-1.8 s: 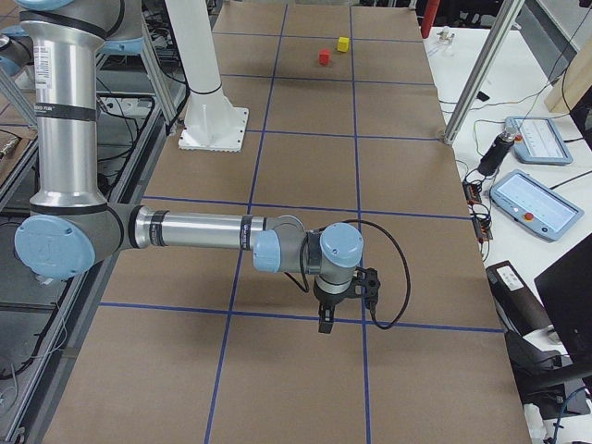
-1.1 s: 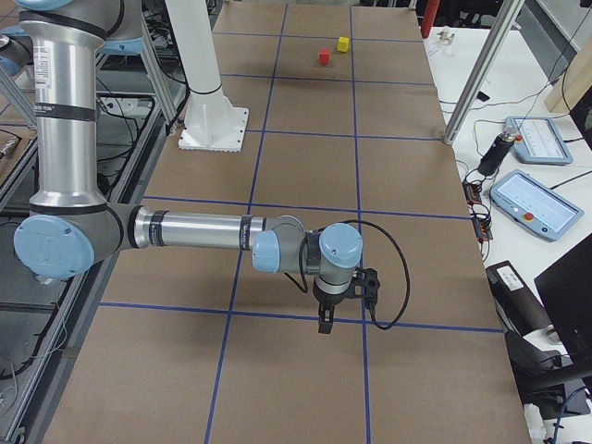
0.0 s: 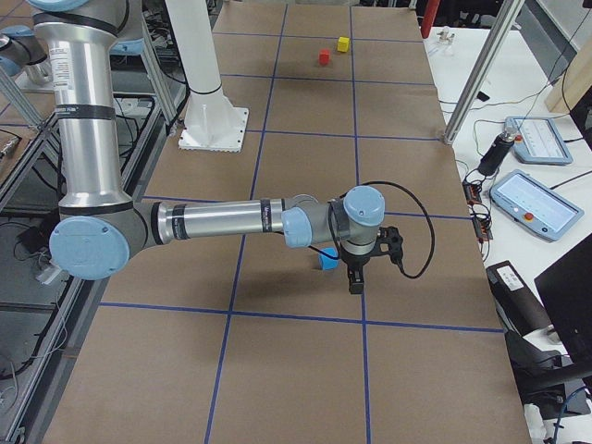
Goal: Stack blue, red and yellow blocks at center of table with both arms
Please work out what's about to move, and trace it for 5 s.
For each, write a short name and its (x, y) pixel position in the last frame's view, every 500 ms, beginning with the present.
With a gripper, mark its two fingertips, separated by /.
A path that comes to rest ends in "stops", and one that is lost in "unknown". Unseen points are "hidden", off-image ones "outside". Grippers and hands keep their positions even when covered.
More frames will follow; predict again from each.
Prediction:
blue block: (328, 258) (328, 258) (330, 254) (331, 250) (332, 246) (353, 194) (346, 161) (335, 131) (330, 129) stops
robot's right gripper: (347, 248)/(353, 276) (338, 230)/(344, 254) (331, 239)/(338, 262) (328, 245)/(334, 266) (331, 241)/(336, 254) (357, 178)/(362, 190) (356, 131)/(357, 140) (338, 125)/(339, 133) (332, 123)/(332, 131) (331, 117)/(330, 130) (342, 110)/(341, 125)

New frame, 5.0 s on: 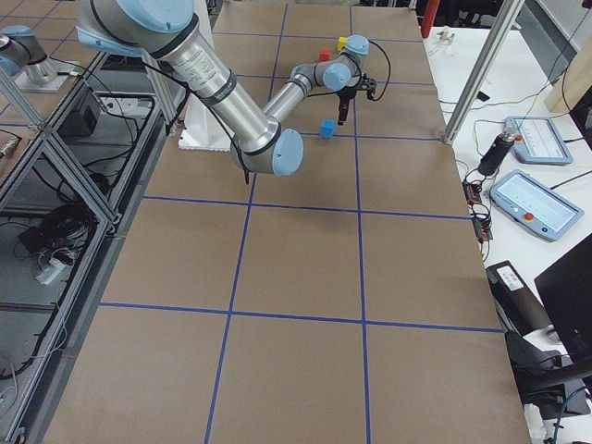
red block: (324, 57) (324, 57) (324, 57) (324, 57) (324, 57) (324, 58) (325, 59) (330, 70) (336, 80) (333, 93) (327, 106)
robot's left gripper: outside (334, 12)/(334, 20) (326, 37)/(326, 45) (325, 43)/(325, 52) (325, 45)/(325, 54) (324, 50)/(323, 57) (325, 53)/(325, 58) (336, 53)/(336, 59) (339, 67)/(340, 74) (334, 92)/(333, 99) (329, 100)/(327, 108)
robot's right gripper: (341, 109)/(341, 124) (355, 140)/(357, 157) (359, 165)/(364, 184) (360, 170)/(365, 188) (359, 174)/(364, 193) (358, 175)/(363, 194) (357, 174)/(362, 193) (357, 173)/(362, 192) (361, 175)/(366, 194) (364, 183)/(369, 203) (364, 186)/(369, 207)

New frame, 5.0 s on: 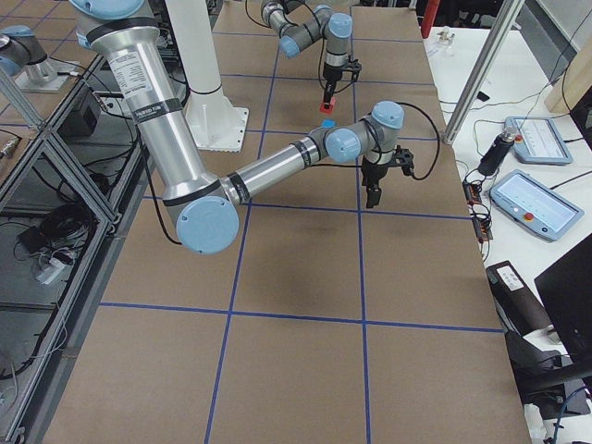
red block: (327, 105) (327, 110) (327, 115) stops
robot's left gripper: (329, 100)/(327, 107) (330, 108)/(328, 115) (331, 109)/(328, 116) (332, 112)/(329, 119) (333, 107)/(329, 118) (347, 80)/(343, 91) (356, 34)/(351, 44) (359, 19)/(352, 29) (353, 25)/(347, 34) (351, 29)/(346, 36) (348, 29)/(344, 37)

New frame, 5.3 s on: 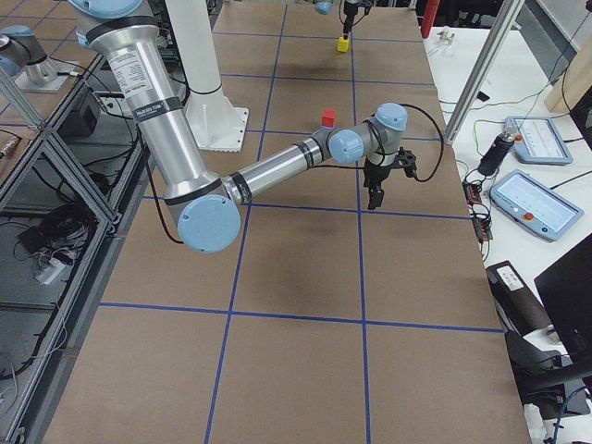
yellow block: (343, 44) (343, 44) (343, 44) (345, 46) (348, 49) (351, 52) (342, 71) (328, 96) (328, 104) stops
robot's left gripper: (348, 30)/(344, 37) (345, 34)/(342, 42) (343, 38)/(340, 45) (344, 41)/(341, 46) (348, 38)/(346, 42) (354, 42)/(353, 47) (345, 71)/(344, 78) (328, 96)/(327, 104) (329, 103)/(329, 110) stops

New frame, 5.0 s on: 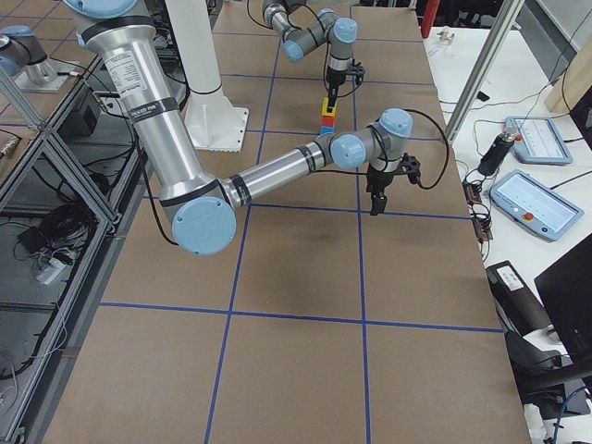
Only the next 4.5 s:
robot's left gripper: (330, 103)/(330, 110) (331, 101)/(330, 110) (336, 91)/(335, 104) (340, 47)/(338, 57) (348, 5)/(344, 16) outside outside outside outside outside
robot's right gripper: (369, 192)/(373, 214) (369, 193)/(373, 215) (370, 192)/(374, 214) (375, 195)/(380, 217) (379, 223)/(385, 245) (367, 256)/(370, 287) (335, 275)/(333, 308) (330, 273)/(327, 306) (330, 274)/(325, 306) (328, 277)/(323, 310)

